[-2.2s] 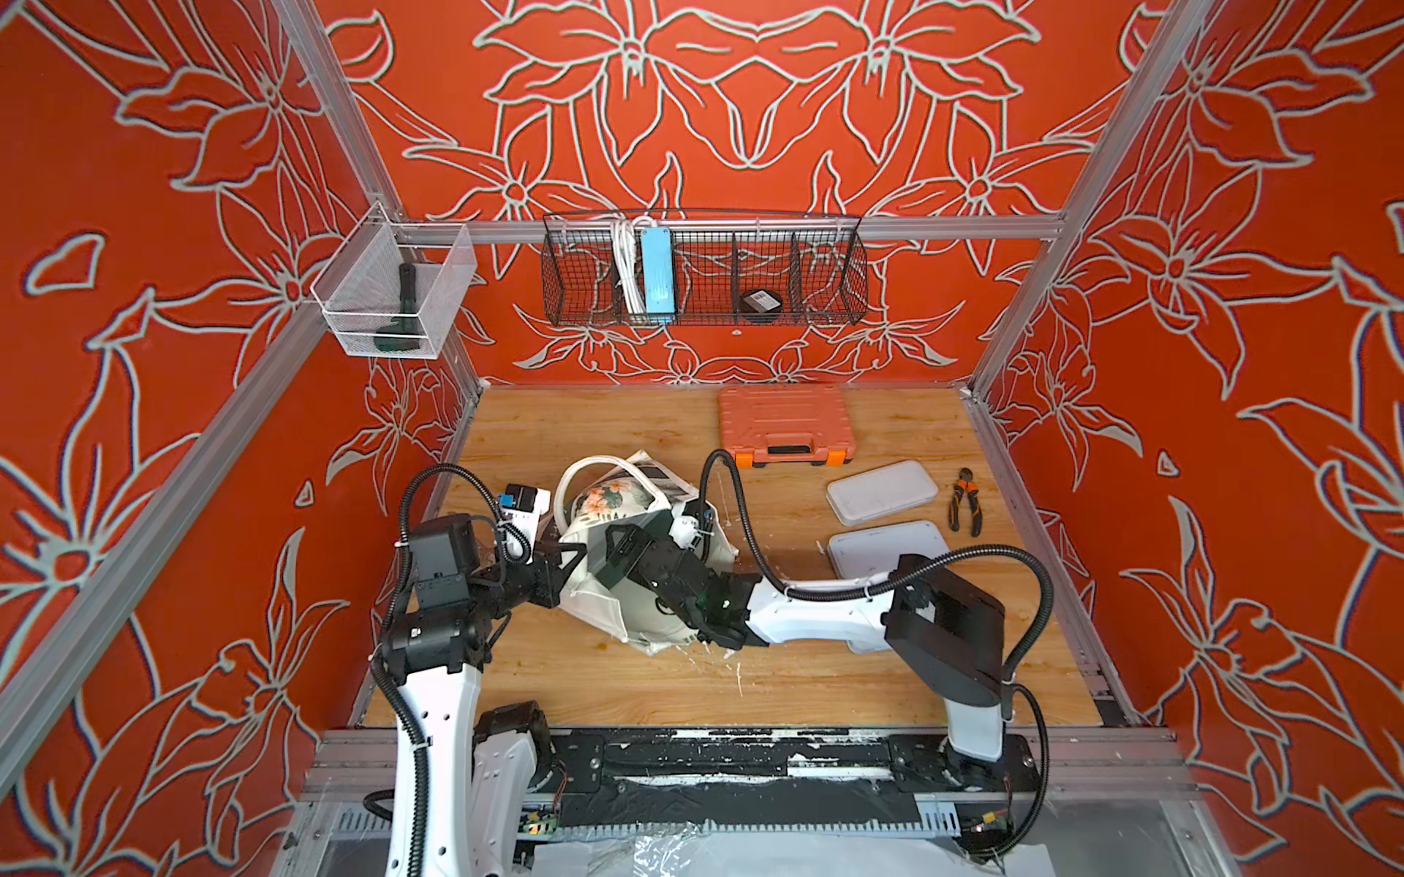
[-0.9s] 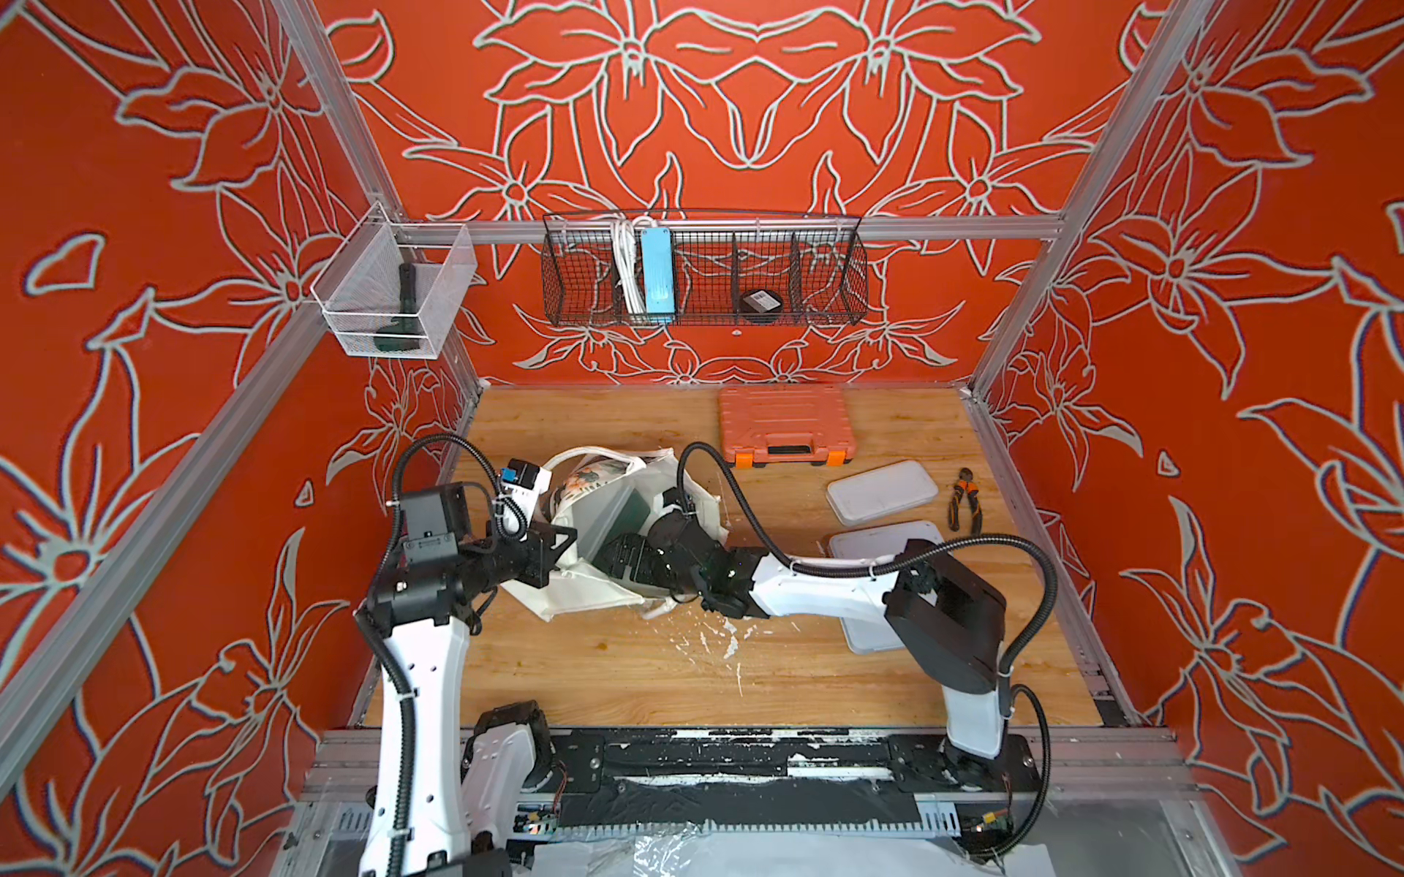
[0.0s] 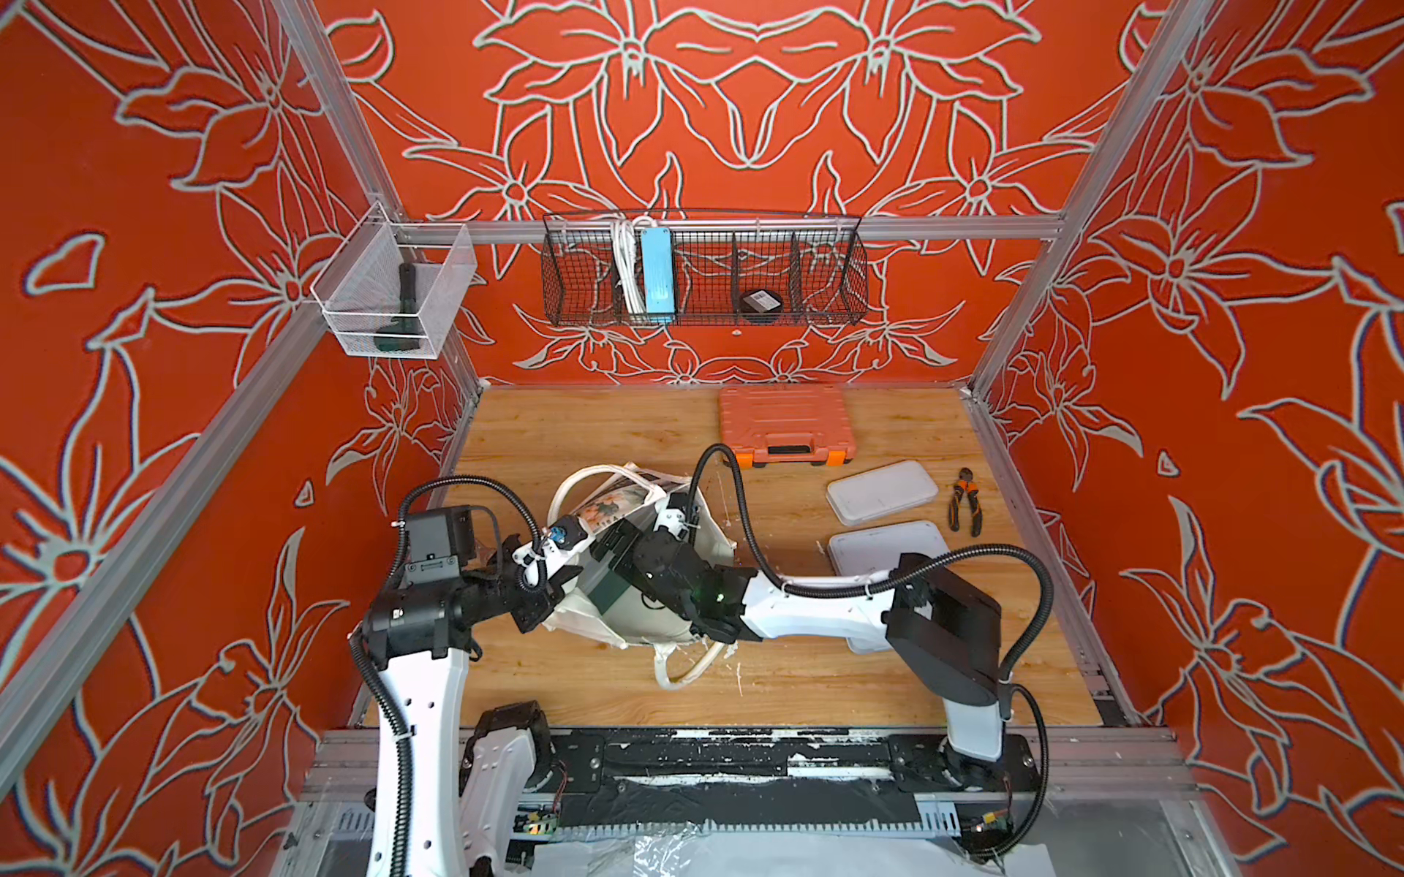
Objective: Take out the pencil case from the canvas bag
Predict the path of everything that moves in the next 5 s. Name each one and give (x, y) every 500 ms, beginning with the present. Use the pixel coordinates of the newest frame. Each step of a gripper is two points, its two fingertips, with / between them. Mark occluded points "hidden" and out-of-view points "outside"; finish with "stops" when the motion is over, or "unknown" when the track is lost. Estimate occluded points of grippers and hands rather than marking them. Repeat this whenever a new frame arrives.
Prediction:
dark green pencil case: (619, 570) (617, 574) (639, 569) (645, 566) (638, 553) hidden hidden hidden hidden (652, 561) (652, 560)
robot's left gripper: (579, 560)/(580, 562) (582, 563)/(583, 566) (586, 567)/(587, 570) (582, 552)/(583, 554) (582, 535)/(584, 536) (599, 600)/(600, 603) (603, 605)/(604, 608) (602, 601)/(604, 603) (605, 595)/(607, 597) (605, 585)/(607, 587) (599, 573)/(601, 575)
robot's right gripper: (588, 522)/(619, 548) (577, 522)/(606, 551) (639, 556)/(667, 577) (649, 566)/(681, 584) (618, 585)/(658, 603) (633, 582)/(664, 610) (632, 563)/(656, 600) (631, 559)/(652, 586) (644, 568)/(677, 580) (650, 572)/(686, 576) (655, 557)/(691, 555)

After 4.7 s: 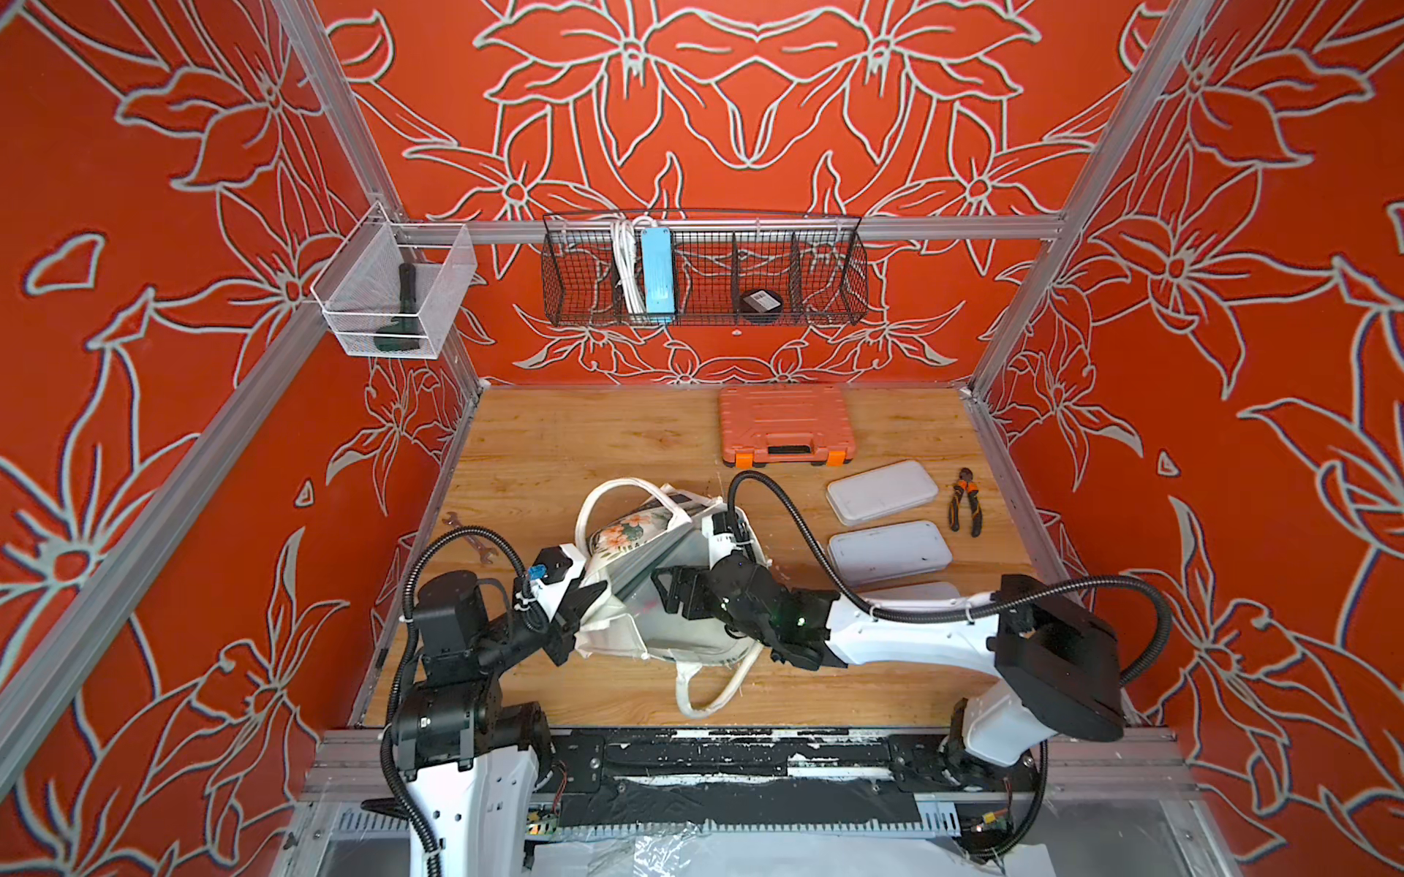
dark green pencil case: (652, 561) (650, 560) (642, 564) (641, 577) hidden hidden hidden (635, 589) (632, 592) (633, 584) (632, 580)
robot's left gripper: (603, 580)/(605, 582) (595, 567)/(596, 569) (588, 542)/(590, 543) (603, 590)/(605, 592) (610, 611)/(611, 614) (609, 610)/(610, 612) (607, 593)/(608, 595) (608, 598)/(609, 601) (606, 596)/(607, 598) (604, 582)/(605, 584) (595, 554)/(596, 557)
robot's right gripper: (652, 571)/(688, 571) (656, 554)/(692, 552) (631, 623)/(675, 615) (640, 609)/(679, 620) (638, 580)/(653, 617) (639, 579)/(649, 607) (630, 580)/(656, 596) (623, 593)/(654, 602) (634, 604)/(663, 610) (627, 607)/(656, 603) (622, 602)/(652, 587)

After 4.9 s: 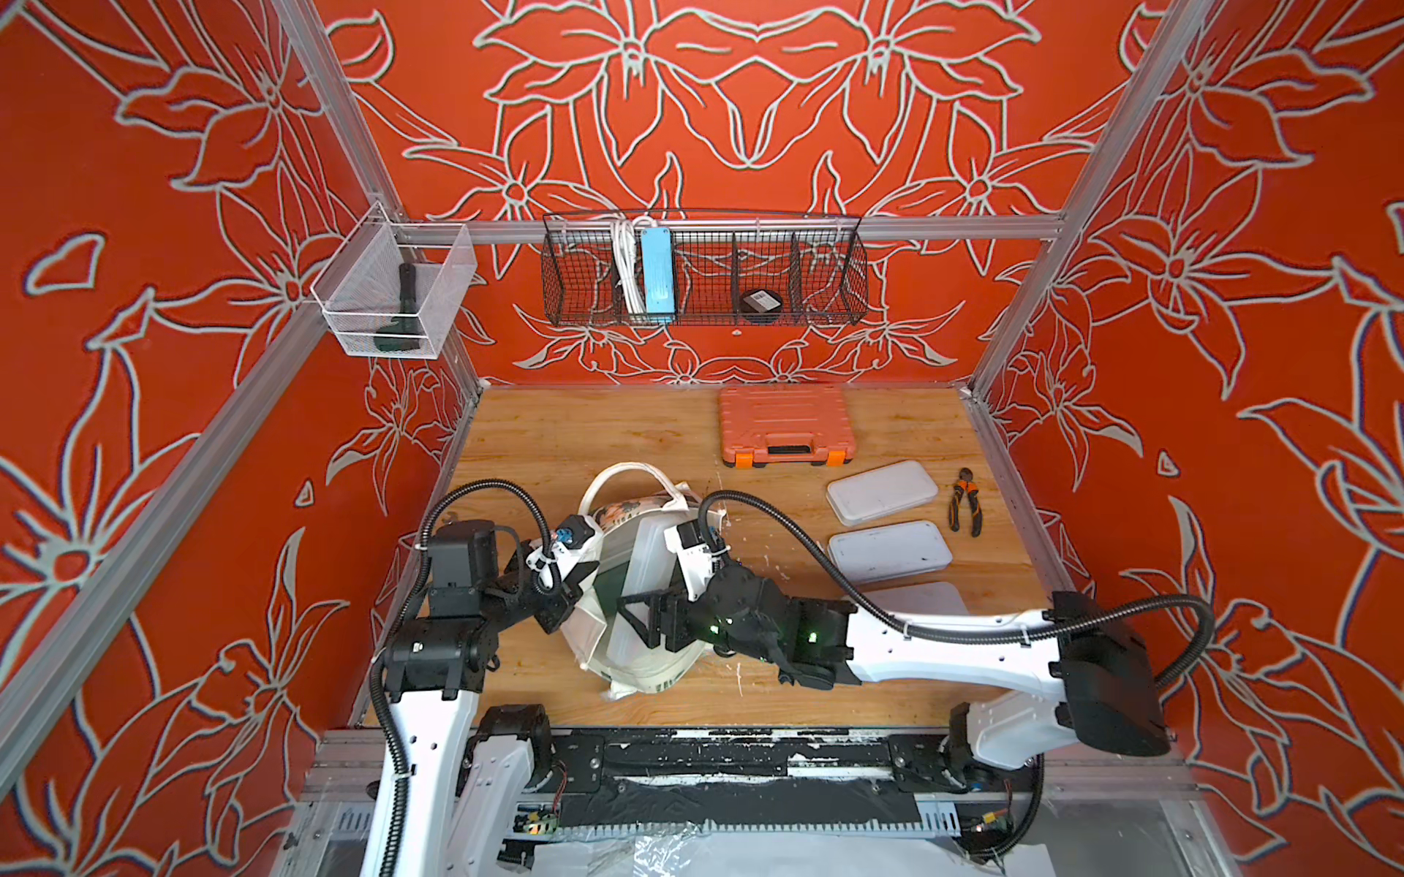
translucent white pencil case: (652, 568) (682, 559) (739, 516) (771, 500) (780, 512) (789, 519) stops
dark green pencil case: (630, 581) (641, 577) (647, 568) stops
robot's right gripper: (616, 604)/(646, 590) (653, 579)/(685, 562) (710, 529)/(743, 521) (743, 512)/(779, 506) (756, 524)/(794, 517) (764, 529)/(803, 524) (769, 529)/(806, 524) (771, 529)/(807, 526) (768, 529)/(811, 526) (766, 511)/(813, 513) (736, 523)/(777, 518)

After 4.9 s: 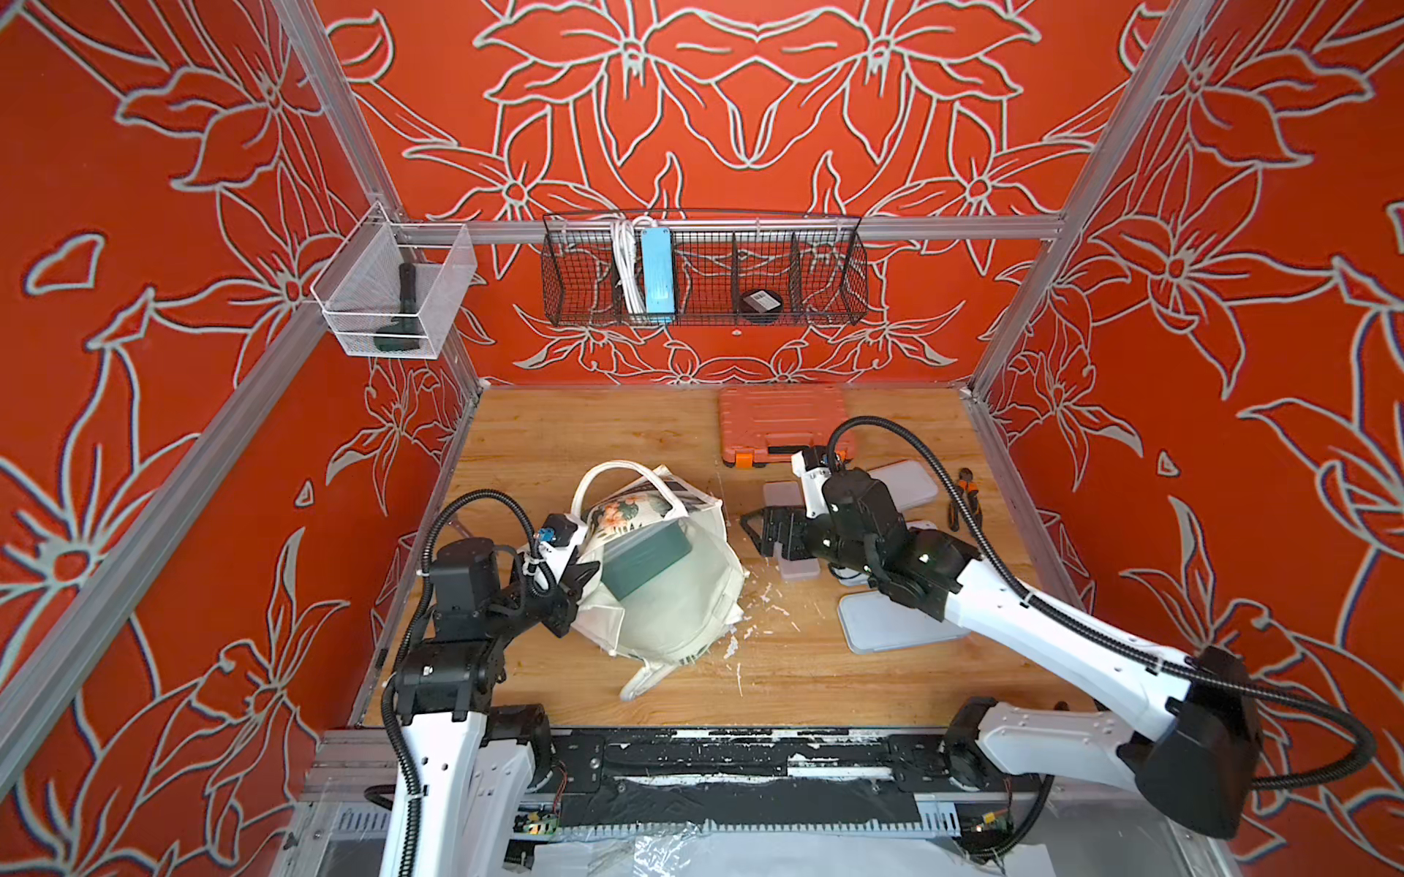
cream canvas bag with floral print: (654, 572) (654, 572) (654, 572) (654, 572) (654, 572) (654, 568) (648, 562) (629, 563) (621, 563) (618, 566) (602, 573)
robot's right gripper: (741, 520)/(785, 517) (690, 572)/(725, 558) (649, 613)/(681, 593) (641, 614)/(670, 604) (620, 600)/(650, 598) (622, 576)/(651, 582) (621, 558)/(638, 576) (613, 566)/(627, 584) (607, 561)/(619, 580) (590, 567)/(604, 592) (586, 552)/(595, 583)

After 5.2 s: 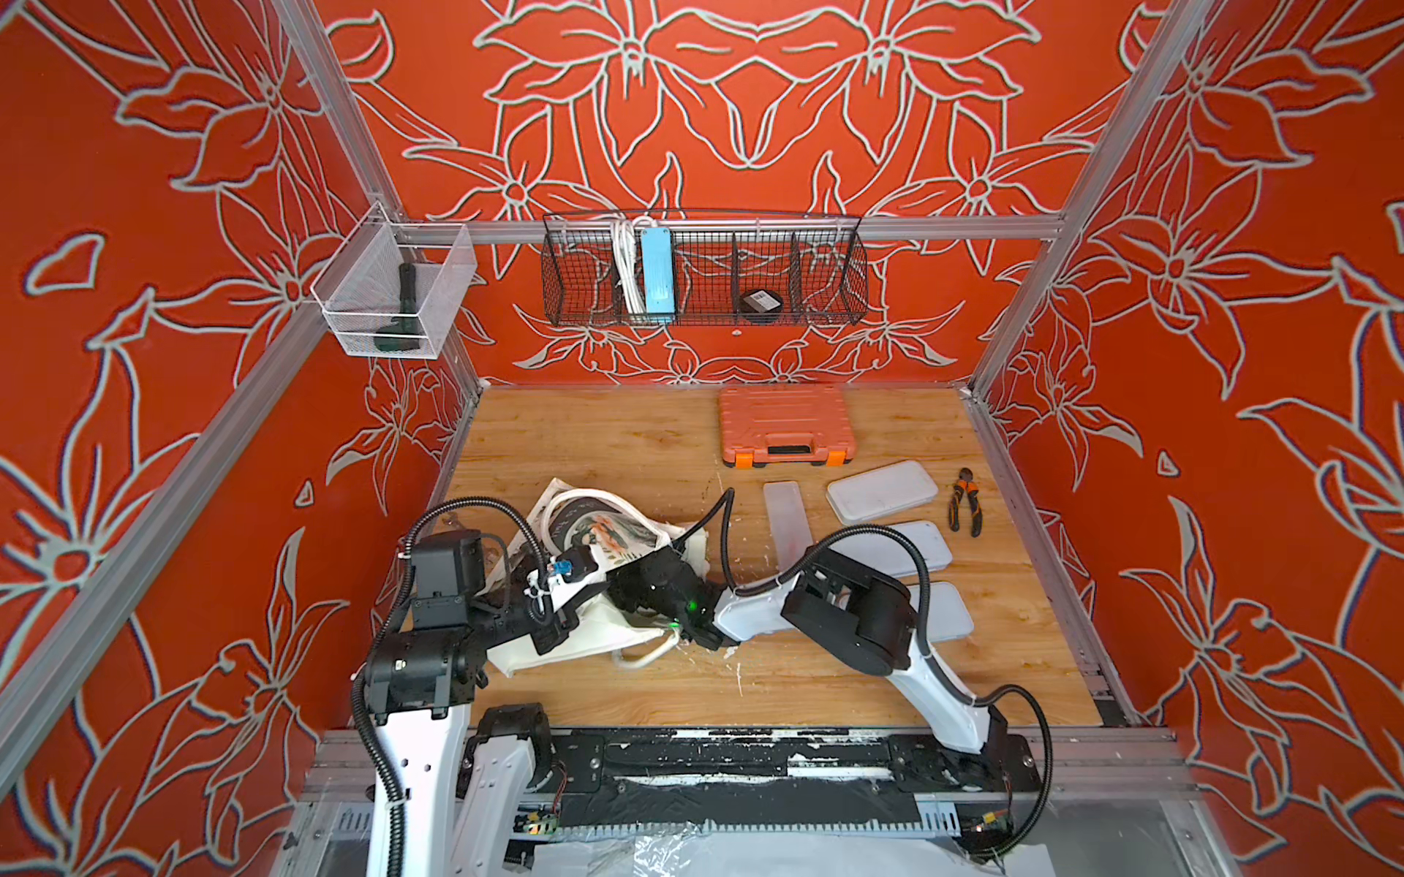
dark green pencil case: hidden hidden (623, 561) hidden hidden hidden (616, 580) (627, 574) (639, 571) (655, 567) (673, 558)
robot's right gripper: (587, 547)/(595, 569) (588, 556)/(594, 564) (590, 550)/(594, 554) (606, 577)/(620, 587) (602, 584)/(620, 603) (596, 557)/(606, 577) (610, 562)/(615, 568) (607, 554)/(615, 557) (622, 562)/(631, 562) (641, 568)/(650, 567) (660, 553)/(669, 553)

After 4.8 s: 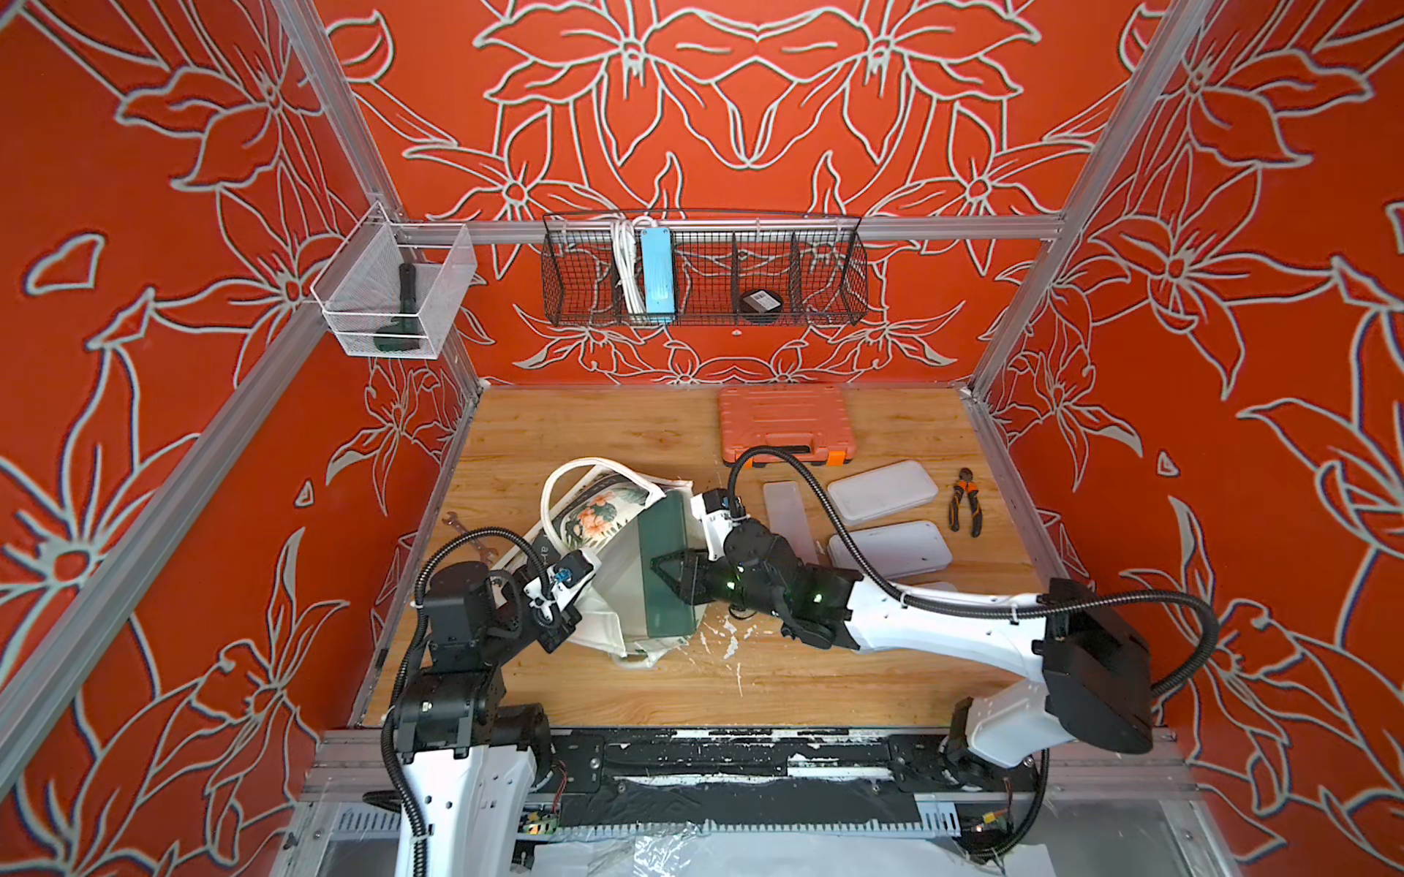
cream canvas bag with floral print: (603, 563) (599, 548) (594, 530) (590, 515) (586, 501) stops
dark green pencil case: (667, 563) (679, 551) (686, 531) (685, 513) (694, 503) (710, 506) (721, 523) (726, 533) (731, 542) stops
robot's left gripper: (590, 568)/(592, 571) (586, 555)/(588, 557) (583, 542)/(585, 544) (588, 534)/(590, 536) (576, 524)/(577, 525) stops
robot's right gripper: (651, 563)/(660, 562) (669, 548)/(679, 548) (671, 529)/(681, 530) (670, 513)/(680, 514) (680, 502)/(690, 504) (696, 504)/(706, 507) (707, 522)/(717, 524) (718, 534)/(727, 537) (717, 538)/(732, 543) (720, 539)/(744, 545) (713, 542)/(749, 545)

